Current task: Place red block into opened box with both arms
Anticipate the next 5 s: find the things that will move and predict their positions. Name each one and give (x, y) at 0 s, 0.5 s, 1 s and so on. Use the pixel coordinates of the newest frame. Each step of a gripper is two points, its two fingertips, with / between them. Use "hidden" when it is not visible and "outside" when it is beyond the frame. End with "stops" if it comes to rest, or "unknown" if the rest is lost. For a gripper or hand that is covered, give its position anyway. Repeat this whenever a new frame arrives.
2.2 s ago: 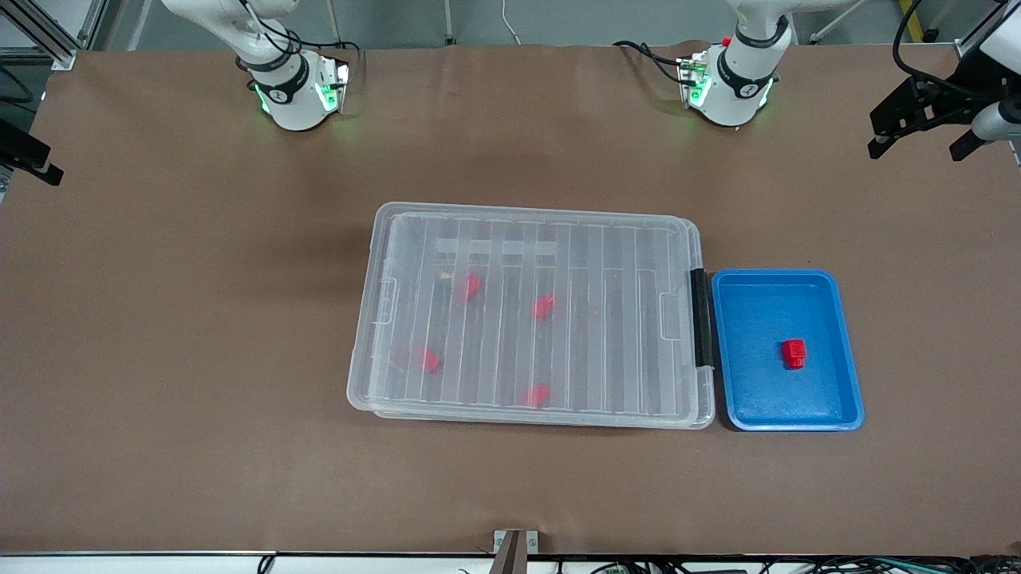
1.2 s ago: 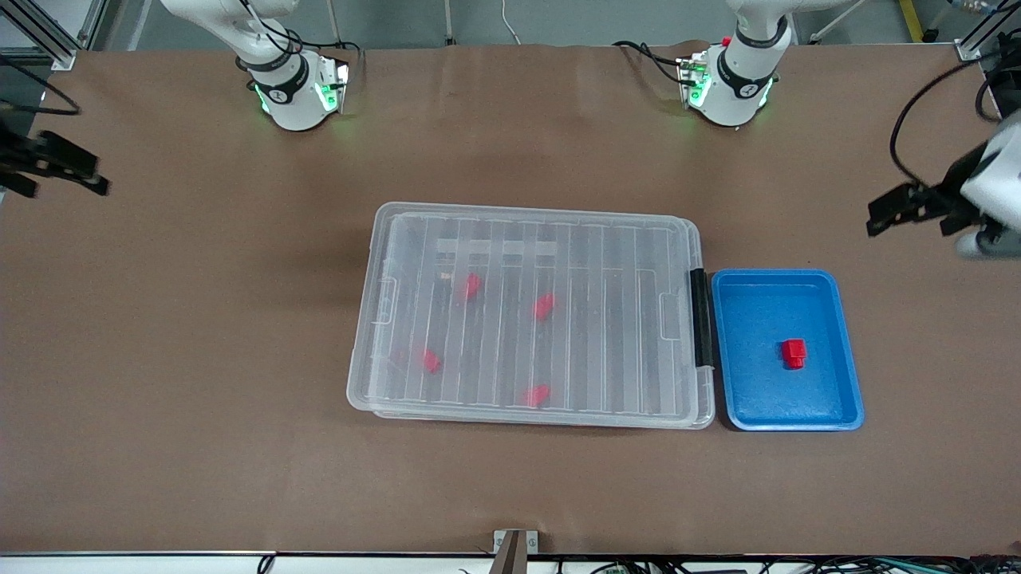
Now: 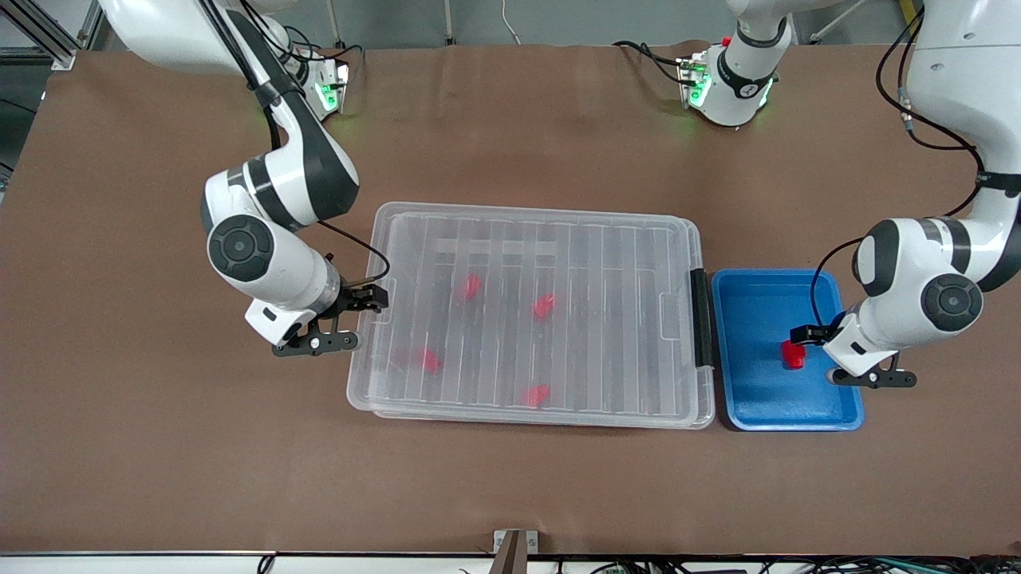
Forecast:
red block: (793, 354) (793, 354) (793, 354) (756, 329) (703, 296) (635, 290) hidden (629, 309) stops
clear ribbed plastic lid: (528, 312) (526, 312) (501, 314) (469, 313) (438, 312) (428, 312) stops
robot's left gripper: (798, 342)/(845, 343) (782, 351)/(822, 352) (780, 355)/(804, 355) (784, 348)/(802, 348) (690, 291)/(708, 288) (626, 292)/(642, 289) (618, 307)/(634, 304) (616, 328)/(653, 319) (634, 316)/(683, 303) (724, 302)/(785, 295) (807, 274)/(882, 270)
robot's right gripper: (328, 313)/(377, 307) (323, 322)/(372, 316) (297, 328)/(346, 324) (255, 327)/(305, 323) (230, 329)/(281, 323) (215, 328)/(267, 322) (131, 289)/(195, 292) (4, 195)/(73, 199) (2, 189)/(70, 191) (2, 189)/(70, 192) (0, 200)/(66, 200)

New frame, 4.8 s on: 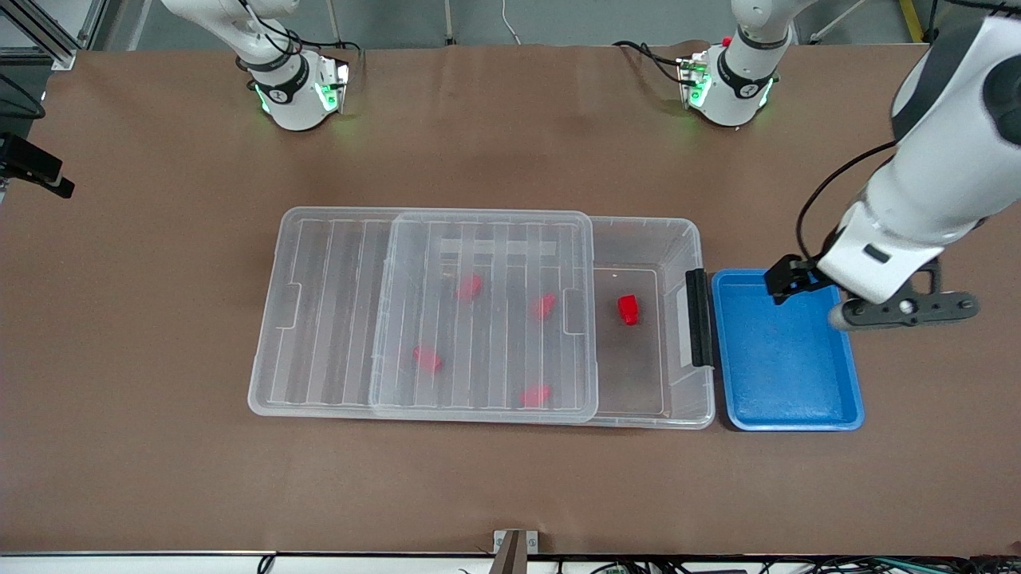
clear ribbed plastic lid: (428, 312) (428, 312) (428, 312) (429, 312) (446, 313) (475, 314) (503, 314) (521, 316) stops
robot's left gripper: (781, 296)/(849, 292) (807, 250)/(884, 249) (842, 201)/(919, 204) (850, 167)/(922, 170) (855, 157)/(929, 161) (855, 159)/(929, 163) (847, 171)/(920, 176) stops
robot's right gripper: (1, 190)/(70, 193) (72, 241)/(107, 238) (218, 293)/(218, 293) (264, 294)/(264, 294) (287, 292)/(287, 292) (316, 296)/(316, 296) (340, 301)/(340, 301) (357, 304)/(357, 304) (362, 305)/(363, 305) (323, 316)/(338, 312) (131, 274)/(189, 267)

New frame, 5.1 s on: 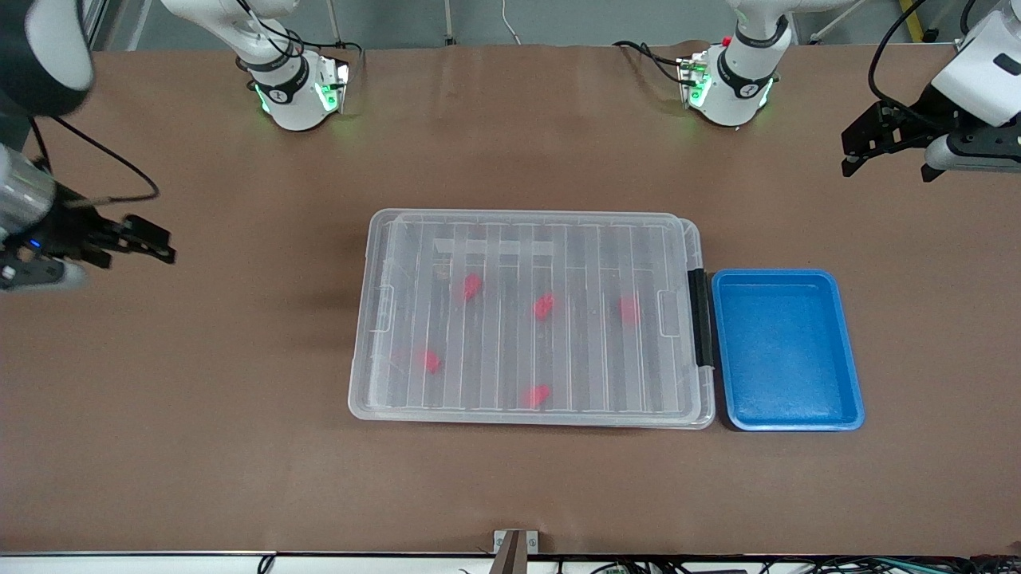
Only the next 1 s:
robot's right gripper: (111, 261)/(171, 257) (11, 169)/(76, 173) (6, 170)/(72, 174)

